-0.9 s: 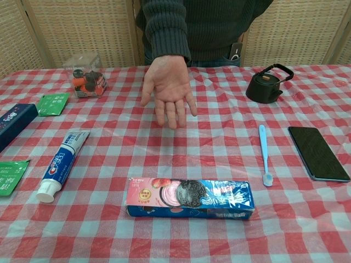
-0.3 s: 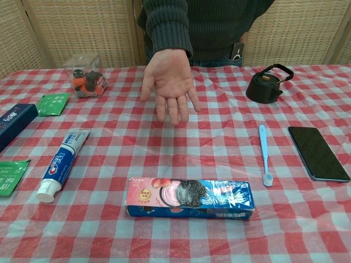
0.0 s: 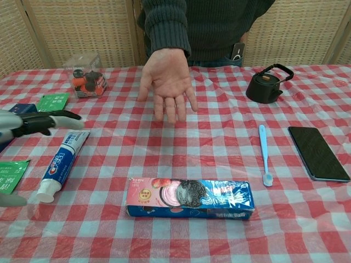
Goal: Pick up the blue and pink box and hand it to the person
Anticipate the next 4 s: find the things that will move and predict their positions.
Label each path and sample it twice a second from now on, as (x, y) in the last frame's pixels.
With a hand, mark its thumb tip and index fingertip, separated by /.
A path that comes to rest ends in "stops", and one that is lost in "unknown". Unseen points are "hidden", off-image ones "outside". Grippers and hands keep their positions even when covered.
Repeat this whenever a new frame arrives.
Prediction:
blue and pink Oreo box: (190, 199) (190, 199) (190, 199) (188, 176) (159, 72) (147, 59) (149, 62) (153, 72) (155, 80)
robot hand: (26, 202)/(84, 125) (132, 218)/(183, 154) (184, 221)/(216, 183) (186, 192)/(205, 160) (157, 89)/(171, 52) (148, 74)/(160, 42) (137, 53)/(146, 9) outside outside
human hand: (140, 101)/(159, 121) (140, 101)/(160, 121) (143, 101)/(161, 121) (139, 97)/(158, 115) (124, 92)/(144, 113) (121, 95)/(139, 109) (125, 96)/(142, 100) (130, 99)/(146, 99) (133, 100)/(149, 101)

